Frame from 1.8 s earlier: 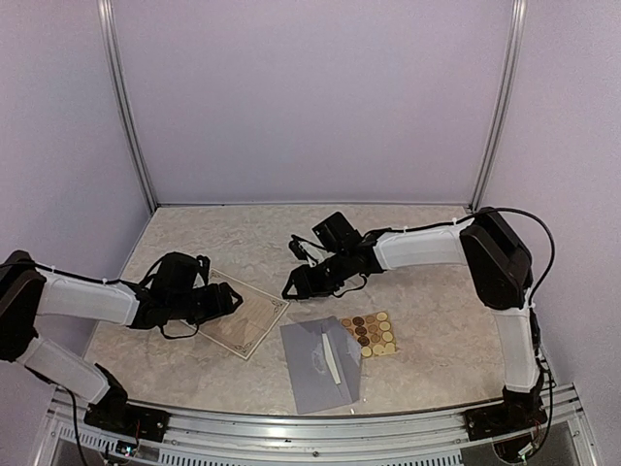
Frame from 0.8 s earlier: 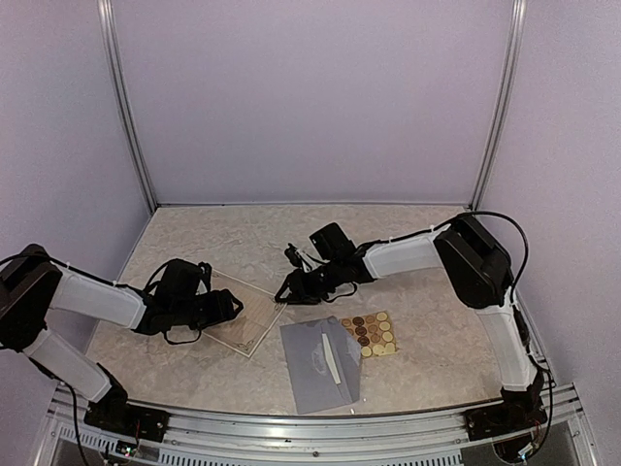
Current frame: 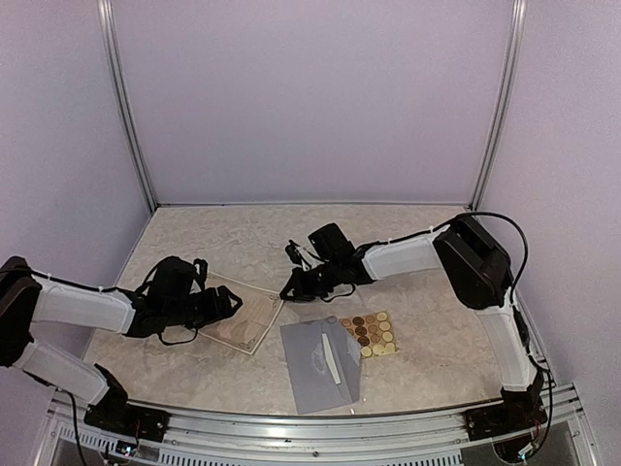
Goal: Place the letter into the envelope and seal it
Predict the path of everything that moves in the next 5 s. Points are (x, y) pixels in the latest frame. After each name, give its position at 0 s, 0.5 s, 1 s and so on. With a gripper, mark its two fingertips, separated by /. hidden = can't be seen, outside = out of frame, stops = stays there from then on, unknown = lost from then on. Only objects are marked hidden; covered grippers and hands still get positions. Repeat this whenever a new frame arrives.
tan decorated letter paper: (235, 311) (253, 285) (290, 297) (303, 307) (309, 315) (310, 316) (312, 319) (314, 325) (304, 319) (302, 307) (299, 310)
robot's left gripper: (219, 310)/(241, 301) (199, 274)/(221, 262) (205, 274)/(223, 269) (229, 291)/(242, 294) (251, 279)/(269, 295) (261, 283)/(274, 296) (265, 291)/(272, 300) (270, 307)/(272, 310) (269, 314)/(269, 315) (264, 304)/(264, 304) (261, 297)/(261, 297)
robot's right gripper: (282, 296)/(282, 296) (286, 246)/(286, 246) (305, 245)/(305, 245) (313, 252)/(313, 252) (313, 257)/(313, 257) (314, 258)/(314, 258) (315, 256)/(315, 256) (317, 254)/(317, 254) (314, 269)/(314, 269) (318, 268)/(320, 261) (345, 229)/(357, 225)

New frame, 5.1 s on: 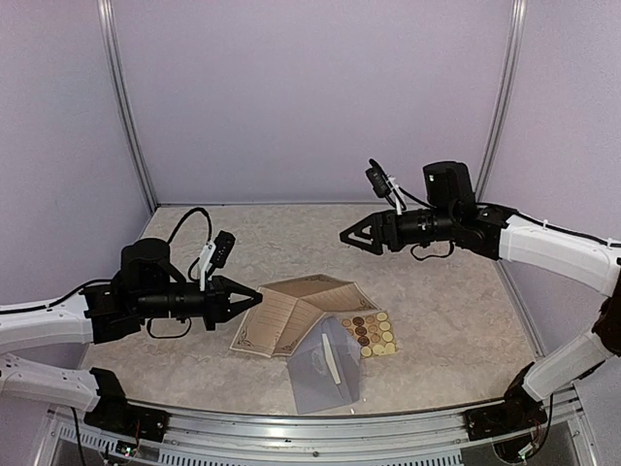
tan decorated letter paper: (299, 311) (296, 316) (296, 325) (298, 331) (294, 328) (321, 308) (318, 299) (313, 306) (312, 318) (308, 297) (303, 268)
robot's left gripper: (261, 297)/(261, 297) (266, 285)/(266, 285) (270, 288)/(270, 288) (269, 288)/(269, 288) (265, 284)/(265, 284) (219, 233)/(228, 241) (250, 261)/(263, 273) (292, 289)/(304, 305) (305, 304)/(308, 309) (300, 295)/(301, 295) (287, 255)/(287, 255)
robot's right gripper: (341, 237)/(355, 232) (316, 309)/(322, 290) (317, 313)/(321, 290) (321, 317)/(317, 305) (320, 317)/(319, 314) (339, 295)/(339, 295) (334, 284)/(334, 284) (314, 290)/(314, 290) (313, 298)/(313, 298) (322, 276)/(336, 256) (314, 267)/(321, 256)

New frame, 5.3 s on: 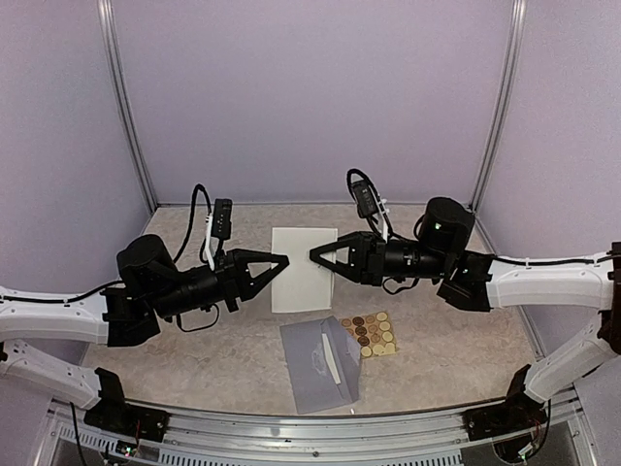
tan decorated letter paper: (304, 270) (330, 300) (350, 326) (359, 344) (358, 352) (353, 353) (347, 352) (340, 351) (332, 350) stops
robot's left gripper: (287, 259)/(287, 259) (279, 288)/(291, 287) (273, 351)/(289, 342) (281, 368)/(297, 361) (288, 370)/(302, 365) (288, 371)/(302, 365) (289, 371)/(303, 365) (290, 371)/(303, 365) (290, 371)/(302, 366) (281, 361)/(295, 356) (273, 348)/(289, 341)
robot's right gripper: (311, 255)/(311, 253) (328, 274)/(328, 274) (357, 316)/(357, 316) (360, 329)/(360, 329) (361, 340)/(362, 340) (356, 343)/(356, 343) (350, 344)/(351, 344) (340, 341)/(340, 341) (328, 343)/(329, 343) (321, 337)/(340, 336) (324, 336)/(347, 333)

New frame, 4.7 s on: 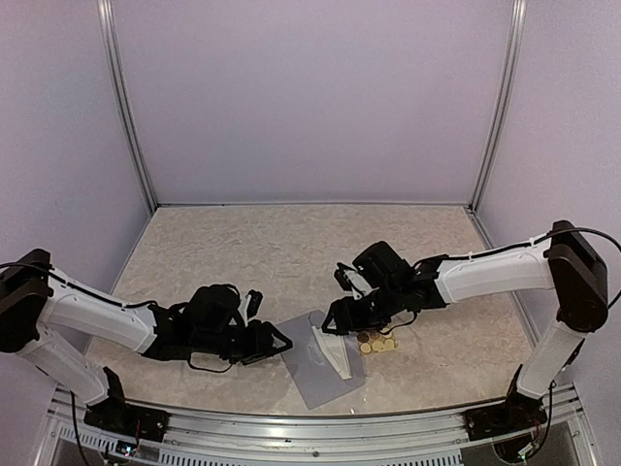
tan decorated letter paper: (329, 350) (329, 350) (326, 350) (318, 354) (312, 358) (307, 357) (296, 342) (295, 332) (294, 330) (295, 330) (298, 336)
gray envelope: (320, 359) (320, 359) (319, 359) (317, 359) (315, 362) (310, 361) (303, 342) (304, 332) (295, 330) (296, 330) (298, 336)
robot's left gripper: (277, 350)/(291, 344) (273, 351)/(289, 345) (277, 349)/(291, 343) (280, 347)/(294, 342) (280, 347)/(293, 342) (280, 346)/(280, 346) (272, 317)/(272, 317) (268, 310)/(268, 310) (269, 311)/(269, 311) (269, 310)/(270, 310) (248, 308)/(258, 307)
robot's right gripper: (323, 330)/(345, 328) (323, 341)/(346, 338) (315, 341)/(338, 338) (303, 342)/(326, 339) (296, 346)/(319, 342) (299, 325)/(323, 322) (353, 298)/(375, 301) (340, 302)/(357, 302) (315, 326)/(320, 322) (304, 326)/(304, 326) (303, 331)/(303, 331)

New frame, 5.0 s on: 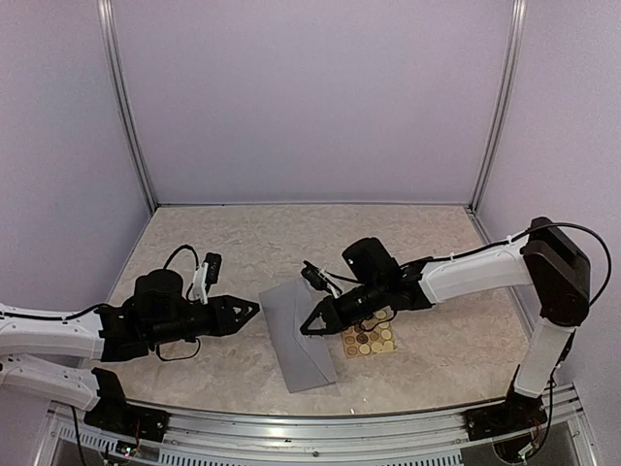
tan decorated letter paper: (298, 336) (300, 350) (302, 355) (302, 355) (302, 355) (307, 354) stops
gray envelope: (298, 336) (301, 350) (303, 355) (303, 355) (303, 355) (307, 354) stops
round tan seal sticker: (375, 336) (375, 336) (375, 336) (375, 336) (374, 336) (372, 337) (370, 337) (368, 337) (366, 334) (365, 322) (370, 315)
robot's left gripper: (248, 308)/(258, 307) (270, 315)/(282, 315) (324, 309)/(335, 311) (356, 324)/(363, 325) (357, 331)/(361, 331) (353, 336)/(356, 337) (354, 336)/(356, 336) (354, 335)/(356, 335) (354, 334)/(356, 334) (348, 325)/(354, 326) (342, 306)/(350, 308)
robot's right gripper: (303, 332)/(303, 331) (307, 337)/(326, 332) (355, 323)/(377, 319) (369, 328)/(381, 326) (373, 331)/(380, 330) (374, 333)/(378, 332) (374, 332)/(375, 332) (371, 334)/(372, 334) (366, 331)/(366, 331) (370, 316)/(370, 316) (376, 310)/(377, 310)

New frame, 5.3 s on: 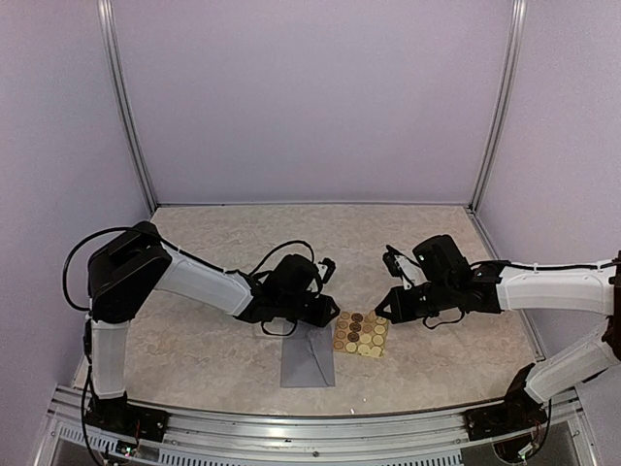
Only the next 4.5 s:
tan decorated letter paper: (308, 350) (314, 343) (312, 338) stops
gray envelope: (308, 350) (314, 343) (312, 337) stops
round tan seal sticker: (371, 316) (371, 316) (369, 318) (354, 314) (341, 315) (334, 315) (325, 317) (315, 332) stops
robot's left gripper: (329, 310)/(337, 312) (290, 317)/(299, 319) (275, 352)/(284, 354) (281, 319)/(288, 320) (292, 326)/(298, 327) (300, 335)/(305, 336) (302, 342)/(306, 342) stops
robot's right gripper: (377, 311)/(378, 311) (377, 311)/(377, 311) (374, 314)/(374, 314) (357, 310)/(357, 310) (345, 313)/(346, 313) (336, 310)/(336, 310) (329, 314)/(329, 314) (317, 329)/(317, 329) stops

